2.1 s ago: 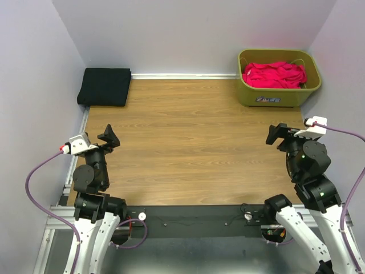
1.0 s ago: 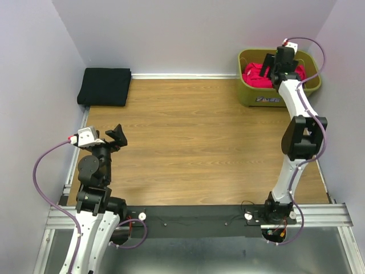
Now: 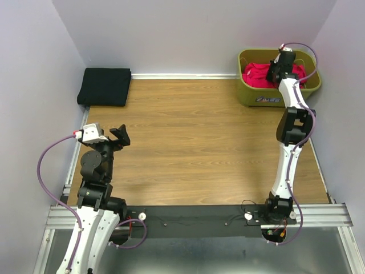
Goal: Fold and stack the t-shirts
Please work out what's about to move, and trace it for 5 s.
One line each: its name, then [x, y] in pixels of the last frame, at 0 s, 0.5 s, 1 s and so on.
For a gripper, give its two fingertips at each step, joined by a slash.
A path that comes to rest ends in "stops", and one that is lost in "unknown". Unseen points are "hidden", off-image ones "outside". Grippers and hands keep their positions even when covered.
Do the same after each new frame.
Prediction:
bright pink t-shirt: [274, 76] [268, 67] [259, 65] [202, 125] [174, 155] [171, 159] [178, 157] [187, 155] [189, 155] [194, 161] [200, 165]
robot's left gripper: [104, 128]/[123, 124] [104, 127]/[123, 123] [104, 127]/[123, 123] [104, 126]/[124, 123] [108, 126]/[127, 124] [131, 132]/[146, 130] [132, 135]/[147, 131] [128, 137]/[142, 133] [127, 137]/[141, 132] [126, 138]/[140, 133] [134, 134]/[145, 131]
robot's right gripper: [267, 76]/[267, 76] [278, 42]/[278, 42] [259, 39]/[259, 39] [194, 89]/[197, 88] [193, 135]/[205, 132] [205, 138]/[212, 136] [213, 155]/[221, 154] [223, 167]/[234, 168] [209, 148]/[219, 148] [227, 160]/[237, 163] [235, 154]/[246, 157]

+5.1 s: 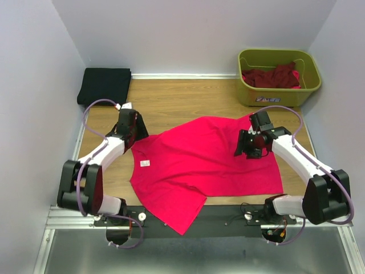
bright pink t-shirt: [201, 166] [201, 166] [197, 161] [193, 153] [191, 151] [192, 143] [193, 138] [194, 137] [195, 136] [194, 131] [195, 127]
robot's left gripper: [135, 135]/[146, 132] [141, 140]/[150, 138] [143, 134]/[143, 134] [137, 103]/[146, 101] [138, 139]/[148, 136] [147, 140]/[156, 137] [145, 120]/[154, 117] [135, 154]/[144, 150] [140, 156]/[147, 153] [142, 140]/[149, 137] [130, 140]/[139, 137]
robot's right gripper: [235, 154]/[246, 157] [232, 153]/[243, 155] [231, 152]/[241, 154] [232, 150]/[243, 152] [236, 158]/[246, 160] [238, 140]/[247, 144] [240, 124]/[252, 128] [243, 139]/[258, 144] [241, 151]/[253, 156] [239, 139]/[251, 143] [243, 135]/[255, 141]

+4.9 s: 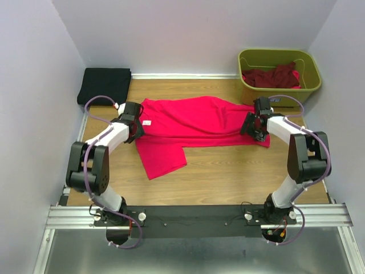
bright pink t-shirt: [195, 127] [194, 127] [194, 127] [194, 127] [195, 128] [195, 128] [195, 128] [195, 129] [193, 118] [189, 90] [178, 109]
robot's left gripper: [130, 139]/[139, 135] [135, 162]/[144, 160] [142, 165]/[150, 164] [150, 164]/[150, 164] [147, 160]/[147, 160] [147, 158]/[147, 158] [147, 158]/[147, 158] [147, 158]/[147, 158] [139, 149]/[139, 149] [98, 70]/[98, 70] outside
robot's right gripper: [242, 134]/[254, 139] [246, 140]/[258, 146] [246, 144]/[259, 150] [246, 144]/[259, 150] [256, 145]/[269, 152] [263, 146]/[274, 153] [263, 144]/[273, 151] [265, 144]/[269, 147] [267, 143]/[267, 143] [280, 70]/[280, 70] [318, 58]/[318, 58]

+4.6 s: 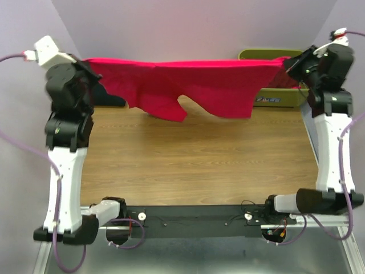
bright pink t-shirt: [188, 84] [175, 115] [184, 146] [198, 161] [200, 152] [200, 154] [200, 156] [202, 159] stops
robot's left gripper: [84, 61]/[84, 61] outside [104, 83]/[104, 83] [142, 99]/[142, 99] [142, 100]/[142, 100] [142, 107]/[142, 107] [146, 117]/[146, 117] [148, 127]/[148, 127] [149, 142]/[149, 142] [149, 142]/[149, 142] [156, 143]/[156, 143]
robot's right gripper: [286, 61]/[286, 61] [324, 58]/[324, 58] [276, 85]/[276, 85] [257, 112]/[257, 112] [257, 109]/[257, 109] [261, 108]/[261, 108] [264, 108]/[264, 108] [265, 109]/[265, 109] [266, 123]/[266, 123] [263, 125]/[269, 128] [242, 115]/[252, 119]

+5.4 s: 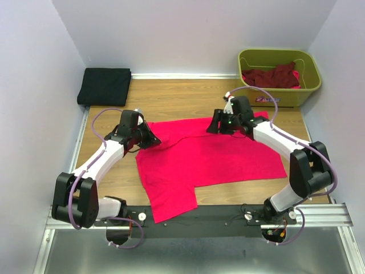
robot's left gripper: [161, 141]/[161, 141] [165, 124]/[165, 124] [163, 119]/[163, 119] [159, 115]/[159, 115] [158, 116]/[158, 116] [157, 116]/[157, 116] [152, 119]/[152, 119] [149, 135]/[149, 135] [148, 144]/[148, 144] [150, 152]/[150, 152] [149, 155]/[151, 154]
robot's right gripper: [206, 131]/[216, 131] [178, 148]/[186, 143] [166, 145]/[170, 141] [160, 141]/[165, 136] [163, 136]/[165, 134] [165, 134]/[165, 134] [165, 136]/[165, 136] [170, 144]/[170, 144] [175, 150]/[175, 150] [177, 153]/[177, 153] [179, 161]/[181, 156]

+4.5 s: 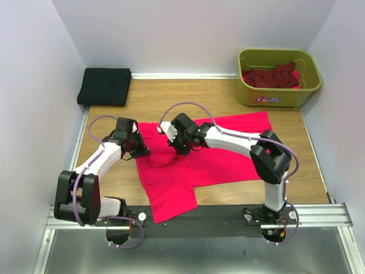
robot's left gripper: [150, 153]/[150, 153] [148, 155]/[151, 153] [134, 133]/[140, 130] [137, 131]/[141, 129] [135, 130]/[135, 130] [127, 130]/[131, 128] [128, 122]/[135, 120] [134, 133]/[141, 130] [136, 136]/[143, 134] [134, 138]/[141, 136] [134, 138]/[141, 136]
robot's right gripper: [177, 154]/[177, 154] [179, 161]/[182, 156] [218, 120]/[227, 118] [254, 121]/[261, 126] [264, 124]/[268, 129] [265, 124]/[269, 129] [263, 124]/[266, 128] [261, 126]/[264, 130] [260, 125]/[262, 129] stops

